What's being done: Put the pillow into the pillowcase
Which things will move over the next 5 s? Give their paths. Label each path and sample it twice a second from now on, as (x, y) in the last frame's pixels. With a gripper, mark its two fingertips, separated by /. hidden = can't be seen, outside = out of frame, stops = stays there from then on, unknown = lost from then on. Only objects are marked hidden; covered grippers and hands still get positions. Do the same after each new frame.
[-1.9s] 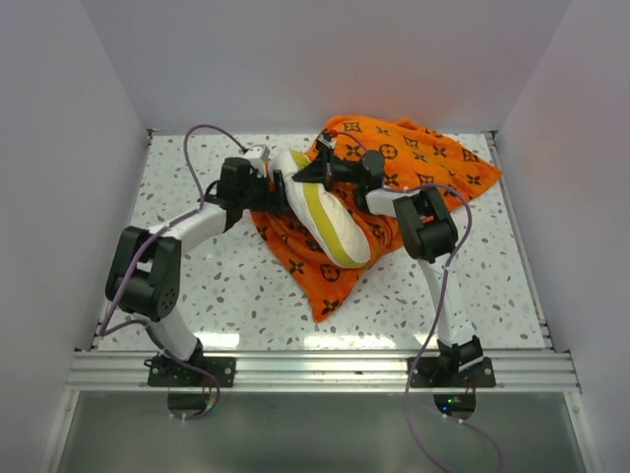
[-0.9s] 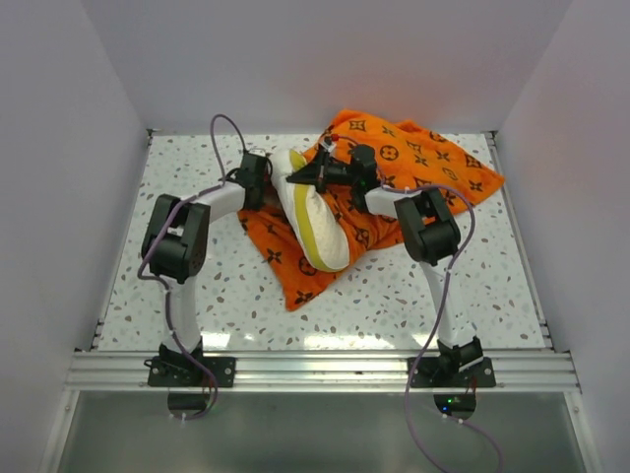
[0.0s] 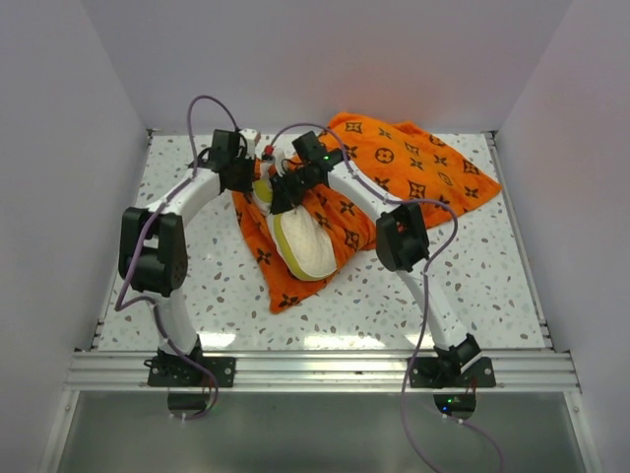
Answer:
white pillow with yellow stripe: (323, 214) (324, 215) (327, 218) (332, 218) (337, 216) (346, 213) (343, 212) (340, 206) stops
orange patterned pillowcase: (352, 198) (352, 199) (352, 202) (354, 202) (360, 201) (371, 200) (370, 198) (374, 194) stops
robot's left gripper: (248, 185)/(248, 185) (256, 188)/(256, 188) (267, 192)/(267, 192) (291, 201)/(291, 201) (293, 201)/(293, 201) (286, 203)/(286, 203) (296, 202)/(296, 202) (301, 190)/(301, 190) (295, 196)/(296, 197) (292, 195)/(294, 195) (266, 202)/(281, 197)
robot's right gripper: (273, 218)/(274, 216) (273, 221)/(274, 219) (273, 222)/(275, 221) (281, 213)/(283, 212) (288, 207)/(298, 206) (317, 223)/(333, 211) (312, 238)/(312, 238) (307, 221)/(307, 222) (297, 218)/(313, 220) (284, 225)/(308, 215) (300, 218)/(301, 217)

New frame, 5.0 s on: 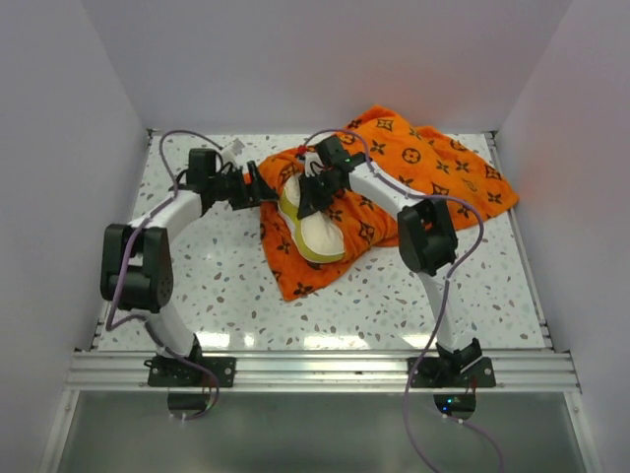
white pillow with yellow stripe: (340, 206) (332, 190) (332, 182) (331, 180) (336, 175) (334, 176) (329, 181) (323, 185) (325, 186) (326, 189) (326, 194)
orange patterned pillowcase: (374, 194) (372, 190) (372, 186) (370, 185) (377, 179) (376, 179) (372, 183) (368, 187) (370, 186) (369, 188) (367, 191)
robot's left gripper: (262, 202)/(278, 197) (261, 225)/(284, 223) (275, 210)/(295, 207) (267, 202)/(288, 199) (286, 192)/(308, 189) (282, 196)/(288, 195) (259, 189)/(262, 190) (249, 187)/(249, 187) (258, 185)/(258, 185) (252, 193)/(252, 193) (289, 184)/(289, 184)
robot's right gripper: (300, 217)/(301, 217) (290, 185)/(291, 186) (290, 172)/(291, 173) (288, 168)/(289, 170) (297, 162)/(297, 163) (295, 162)/(295, 164) (292, 175)/(293, 176) (290, 187)/(292, 187) (295, 193)/(296, 193) (295, 199)/(296, 199) (294, 203)/(296, 202)

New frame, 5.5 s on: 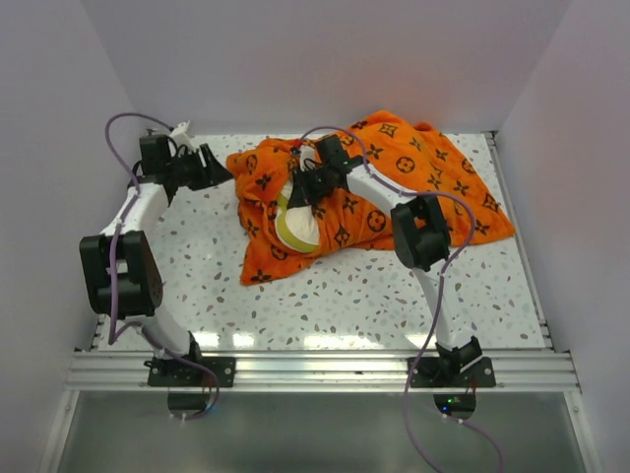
robot's left gripper: (220, 179)/(233, 176) (270, 182)/(280, 187) (259, 203)/(274, 210) (265, 204)/(280, 210) (269, 207)/(269, 207) (293, 207)/(293, 207) (283, 202)/(283, 202) (287, 201)/(287, 201) (287, 199)/(287, 199) (287, 200)/(287, 200) (280, 204)/(280, 204)
robot's right gripper: (290, 209)/(291, 209) (290, 210)/(291, 209) (289, 212)/(291, 212) (289, 213)/(291, 213) (289, 212)/(290, 212) (290, 209)/(291, 209) (290, 206)/(307, 204) (304, 251)/(317, 229) (293, 258)/(306, 228) (284, 254)/(300, 226) (303, 212)/(304, 212)

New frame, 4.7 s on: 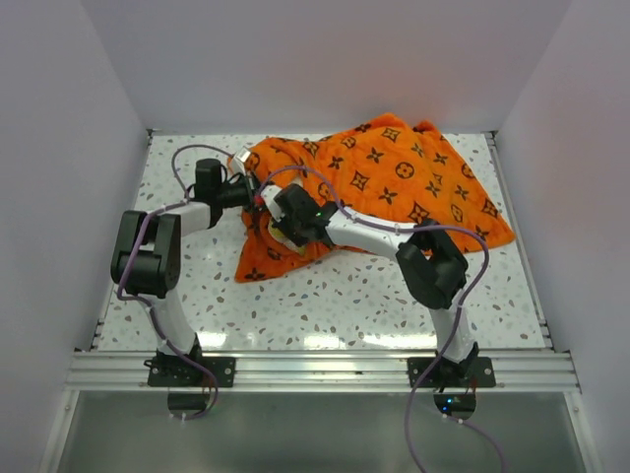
robot's left gripper: (286, 204)/(286, 204) (281, 207)/(281, 207) (293, 185)/(293, 185) (296, 174)/(296, 174) (280, 203)/(281, 203) (281, 201)/(284, 203) (277, 190)/(285, 196) (294, 205)/(299, 217) (303, 201)/(308, 222) (306, 201)/(311, 226) (322, 209)/(322, 223)
robot's right gripper: (294, 234)/(296, 232) (302, 205)/(304, 204) (280, 216)/(282, 216) (278, 225)/(291, 224) (316, 235)/(333, 223) (323, 227)/(335, 218) (326, 209)/(338, 195) (329, 211)/(332, 207) (323, 228)/(326, 226) (324, 234)/(326, 232) (323, 236)/(325, 234)

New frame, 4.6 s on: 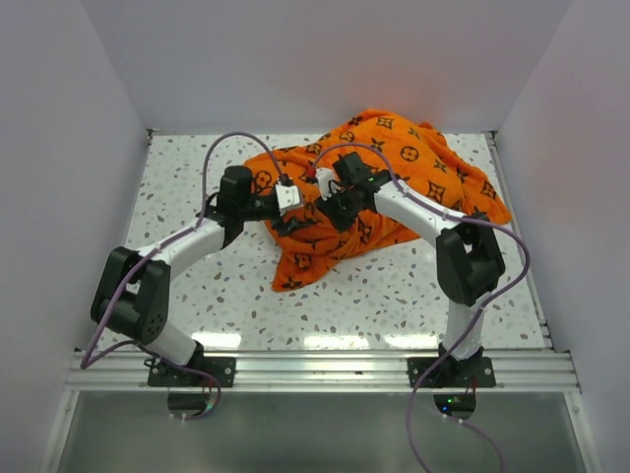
orange patterned pillowcase: (374, 192) (374, 193) (373, 195) (371, 197) (369, 199) (367, 201) stops
robot's left gripper: (305, 198)/(310, 224) (323, 220)/(323, 220) (310, 231)/(310, 231) (316, 240)/(316, 240) (316, 231)/(316, 231) (306, 243)/(306, 243) (307, 231)/(307, 231) (306, 221)/(306, 221) (305, 225)/(305, 225) (297, 210)/(297, 210) (308, 200)/(308, 200)
robot's right gripper: (324, 236)/(326, 234) (324, 235)/(326, 233) (314, 244)/(327, 239) (310, 238)/(324, 237) (306, 220)/(313, 222) (309, 209)/(316, 208) (313, 241)/(316, 241) (297, 225)/(305, 223) (311, 227)/(328, 218) (319, 217)/(321, 216) (315, 196)/(315, 196)

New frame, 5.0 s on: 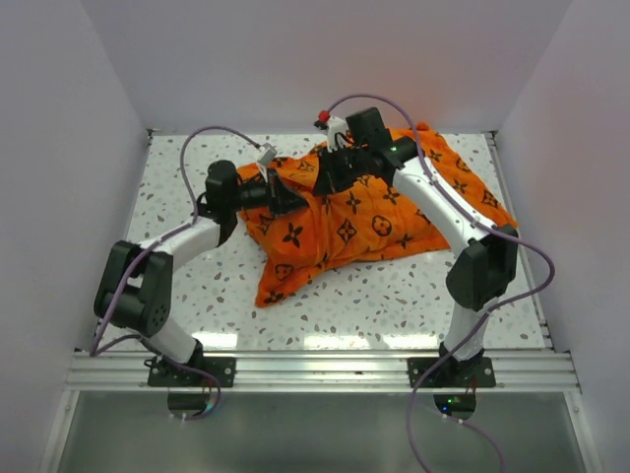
orange patterned pillowcase: (368, 204) (366, 203) (360, 206) (356, 206) (356, 200) (354, 200) (348, 200) (342, 200) (337, 196) (328, 165) (322, 164)
robot's left gripper: (311, 203)/(311, 203) (301, 200)/(306, 200) (223, 235)/(242, 227) (246, 240)/(254, 233) (253, 259)/(263, 251) (244, 224)/(244, 224) (213, 193)/(214, 192) (176, 182)/(202, 189) (197, 238)/(215, 253) (217, 218)/(217, 218) (168, 114)/(168, 114)
robot's right gripper: (314, 193)/(314, 192) (299, 189)/(300, 189) (293, 236)/(293, 236) (296, 209)/(296, 209) (294, 165)/(294, 164) (290, 184)/(291, 183) (277, 207)/(297, 198) (437, 213)/(463, 204) (447, 272)/(472, 257) (442, 233)/(442, 233) (505, 110)/(505, 110)

